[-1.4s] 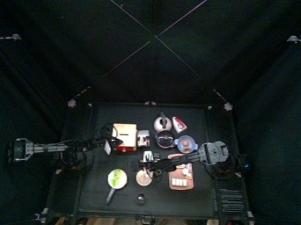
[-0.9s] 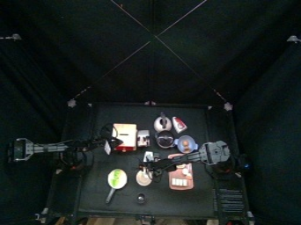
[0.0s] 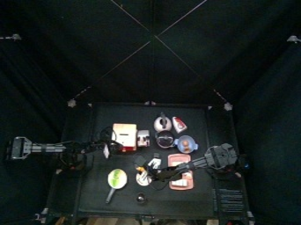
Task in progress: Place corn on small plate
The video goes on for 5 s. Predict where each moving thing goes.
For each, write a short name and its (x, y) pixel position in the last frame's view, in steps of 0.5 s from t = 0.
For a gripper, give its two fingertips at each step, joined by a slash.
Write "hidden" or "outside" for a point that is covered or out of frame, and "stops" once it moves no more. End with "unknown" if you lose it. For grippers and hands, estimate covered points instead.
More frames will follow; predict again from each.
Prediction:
yellow toy corn: (141, 169) (143, 170) (145, 170) (148, 170) (146, 172) (145, 174) stops
robot's left gripper: (122, 143)/(123, 148) (120, 147)/(121, 153) (121, 151)/(121, 157) stops
robot's right gripper: (138, 173)/(143, 166) (140, 175)/(147, 169) (140, 174)/(148, 171) (143, 175)/(151, 173) (141, 177)/(149, 176) stops

